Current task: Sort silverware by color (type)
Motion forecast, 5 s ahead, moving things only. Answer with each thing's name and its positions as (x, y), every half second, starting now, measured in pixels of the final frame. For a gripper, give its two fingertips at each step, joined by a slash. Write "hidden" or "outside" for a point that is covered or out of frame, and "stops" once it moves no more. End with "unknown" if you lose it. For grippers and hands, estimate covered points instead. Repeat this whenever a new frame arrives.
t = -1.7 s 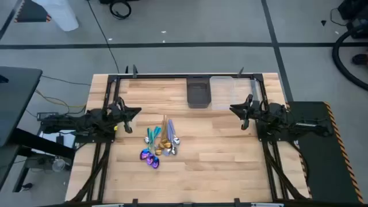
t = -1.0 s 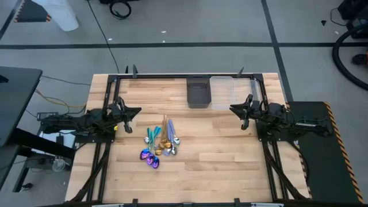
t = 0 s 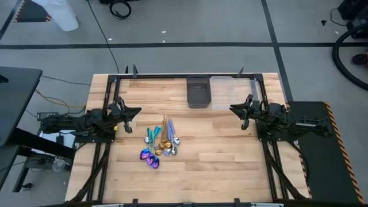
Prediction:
silver spoon with lavender handle: (174, 133) (174, 133) (174, 133) (174, 133) (174, 133) (174, 133) hidden hidden (177, 132) (179, 128) (183, 120)
robot's left gripper: (141, 109)/(142, 109) (141, 108)/(141, 109) (143, 117)/(143, 118) (144, 114)/(144, 115) (147, 116)/(147, 118) (146, 116)/(147, 119) (146, 112)/(148, 117) (143, 111)/(144, 116) stops
robot's right gripper: (229, 108)/(230, 106) (232, 103)/(232, 101) (238, 97)/(238, 95) (222, 101)/(223, 99) (194, 112)/(195, 110) (177, 125)/(178, 122) (171, 132)/(174, 127) (172, 132)/(176, 127) (174, 132)/(176, 129) (177, 130)/(178, 129) (178, 120)/(179, 119)

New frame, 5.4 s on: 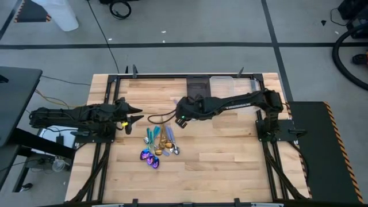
silver spoon with lavender handle: (185, 111) hidden hidden hidden (222, 92) (223, 93) stops
robot's right gripper: (185, 109)/(186, 108) (209, 98)/(210, 97) (217, 94)/(219, 93) (221, 90)/(222, 89) (221, 90)/(222, 89) (221, 92)/(223, 91) (218, 92)/(221, 90) (203, 92)/(206, 89) (189, 108)/(192, 105) (179, 122)/(182, 118) (170, 132)/(173, 129)

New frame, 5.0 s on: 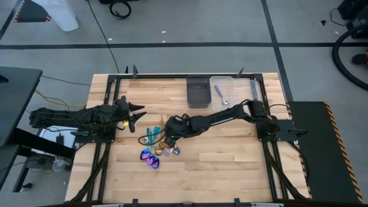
silver spoon with lavender handle: (174, 141) (174, 141) (176, 140) (178, 137) (182, 133) (184, 126) (185, 124) (184, 123) (184, 120) (187, 114) (193, 108)
robot's right gripper: (170, 132)/(173, 129) (171, 139)/(174, 136) (175, 141)/(178, 137) (179, 139)/(180, 138) (183, 133)/(184, 132) (183, 126)/(184, 124) (182, 123)/(183, 122) (182, 124)/(183, 123) (181, 120)/(182, 119) (185, 115)/(186, 114) (191, 109)/(192, 108)

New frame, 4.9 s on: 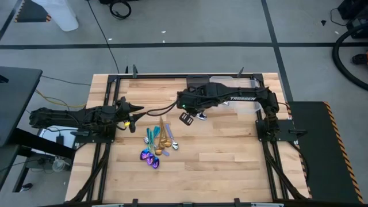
silver spoon with lavender handle: (192, 109) (196, 106) (204, 98) (208, 95) (212, 93) (225, 90) (229, 90) (227, 89) (225, 90) (223, 92) (223, 93)
robot's right gripper: (190, 110)/(191, 108) (194, 107)/(195, 105) (202, 99)/(203, 98) (208, 94)/(209, 93) (209, 92)/(210, 91) (223, 88)/(224, 87) (230, 88)/(232, 87) (225, 87)/(226, 86) (223, 89)/(224, 88) stops

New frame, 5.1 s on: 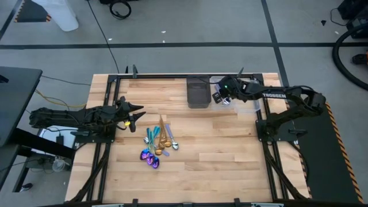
robot's right gripper: (220, 90)/(221, 89) (221, 92)/(223, 92) (220, 94)/(221, 93) (219, 94)/(222, 93) (216, 93)/(219, 91) (207, 89)/(210, 87) (201, 91)/(204, 88) (197, 90)/(200, 87) (198, 86)/(201, 83) (199, 83)/(202, 80) (199, 81)/(202, 78)

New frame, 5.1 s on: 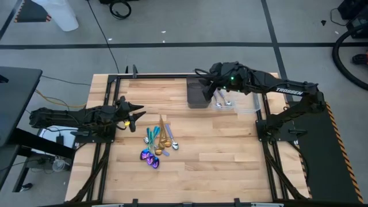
robot's right gripper: (199, 81)/(201, 77) (198, 79)/(201, 76) (197, 84)/(199, 81) (193, 90)/(195, 86) (186, 99)/(188, 95) (177, 112)/(180, 108) (172, 119)/(174, 116) (169, 128)/(171, 124) (166, 129)/(168, 125) (166, 131)/(168, 128) (168, 132)/(170, 128)

